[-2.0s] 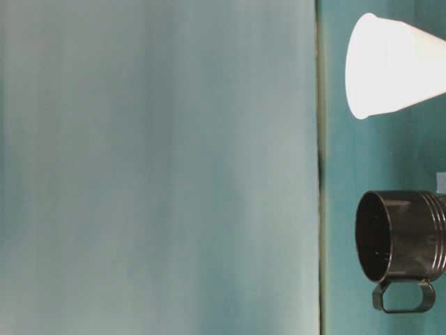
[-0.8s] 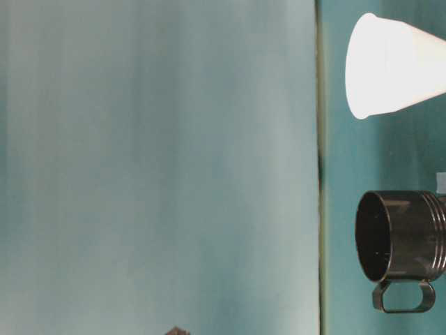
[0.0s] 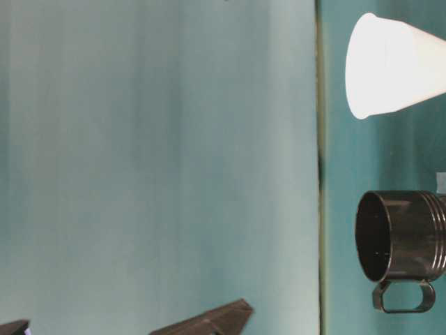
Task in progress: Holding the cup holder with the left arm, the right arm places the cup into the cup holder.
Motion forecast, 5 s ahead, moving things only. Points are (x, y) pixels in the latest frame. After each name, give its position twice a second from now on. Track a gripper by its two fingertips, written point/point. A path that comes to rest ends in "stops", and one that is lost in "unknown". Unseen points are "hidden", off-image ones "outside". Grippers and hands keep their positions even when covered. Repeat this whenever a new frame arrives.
left gripper: (249, 306)/(245, 303) (276, 303)/(272, 299) (303, 301)/(299, 296) (334, 302)/(331, 297) (338, 295)/(335, 290) (347, 290)/(336, 283) (387, 294)/(353, 281) (415, 294)/(376, 281) (428, 298)/(387, 283) (432, 303)/(390, 288) (434, 306)/(392, 290)
right gripper: outside outside (301, 46)/(303, 43) (327, 55)/(328, 51) (339, 64)/(341, 60) (349, 66)/(352, 63) (360, 68)/(362, 64) (379, 68)/(380, 64) (386, 67)/(388, 64) stops

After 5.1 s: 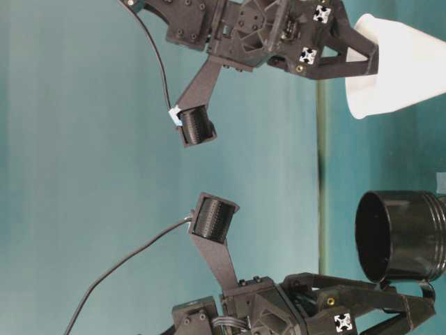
white paper cup: (396, 66) (396, 67) (396, 67) (396, 67) (397, 69) (397, 69) (394, 70) (375, 67) (329, 70) (278, 87) (229, 105)
black metal cup holder with handle: (408, 241) (408, 241) (408, 241) (407, 239) (404, 234) (403, 235) (395, 232) (378, 217) (367, 202) (358, 174) (349, 146)
left gripper: (434, 306)/(392, 290) (439, 308)/(397, 292) (432, 299)/(392, 286) (429, 297)/(397, 287) (417, 290)/(409, 286) (414, 290)/(406, 286) (399, 284)/(392, 280) (384, 268)/(378, 264) (374, 252)/(369, 250) (367, 223)/(362, 220) (360, 195)/(355, 192)
right gripper: (390, 66)/(391, 63) (393, 69)/(394, 66) (398, 71)/(398, 67) (398, 72)/(395, 68) (393, 74)/(387, 72) (391, 78)/(386, 74) (386, 77)/(382, 73) (356, 71)/(352, 68) (304, 72)/(302, 68) (256, 85)/(256, 81) (210, 99)/(211, 94)

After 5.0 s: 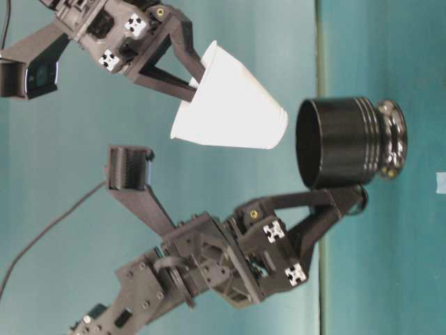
white paper cup: (229, 105) (257, 105) (286, 106) (315, 108) (321, 110) (328, 112) (323, 112) (324, 113) (337, 116) (340, 114) (354, 121)
black metal cup holder with handle: (349, 147) (353, 137) (358, 128) (362, 119) (366, 120) (370, 121) (365, 121) (366, 121) (382, 124) (384, 122) (398, 127)
left gripper: (360, 195)/(355, 192) (362, 187)/(357, 184) (363, 178)/(358, 176) (365, 171)/(360, 169) (367, 172)/(362, 170) (368, 172)/(363, 170) (363, 171)/(358, 169) (369, 172)/(364, 170) (378, 177)/(373, 174) (384, 173)/(379, 171) (403, 179)/(398, 177)
right gripper: (209, 99)/(210, 94) (236, 100)/(238, 95) (263, 101)/(265, 96) (291, 104)/(293, 99) (298, 107)/(300, 102) (304, 110)/(307, 105) (298, 126)/(300, 108) (289, 128)/(290, 108) (259, 127)/(265, 105) (245, 104)/(255, 85) (238, 84)/(251, 68)

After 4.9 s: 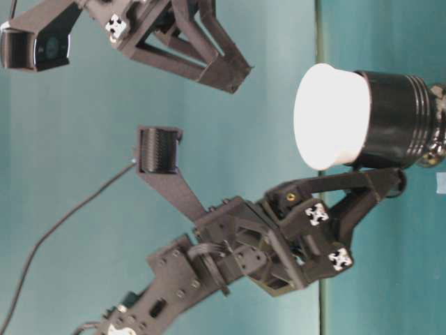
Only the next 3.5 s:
white paper cup: (351, 118) (365, 129) (378, 137) stops
black metal cup holder with handle: (395, 125) (408, 135) (421, 140) stops
left gripper: (400, 177)/(394, 174) (414, 188)/(408, 186) (433, 193)/(427, 191) (436, 194)/(421, 191) (445, 201)/(402, 197) (419, 211)/(378, 207) (371, 222)/(338, 216) (353, 229)/(323, 223)
right gripper: (236, 88)/(248, 72) (247, 70)/(260, 54) (251, 66)/(263, 51) (250, 65)/(263, 50) (250, 64)/(263, 49) (252, 60)/(265, 46) (255, 52)/(267, 40) (254, 47)/(267, 36)

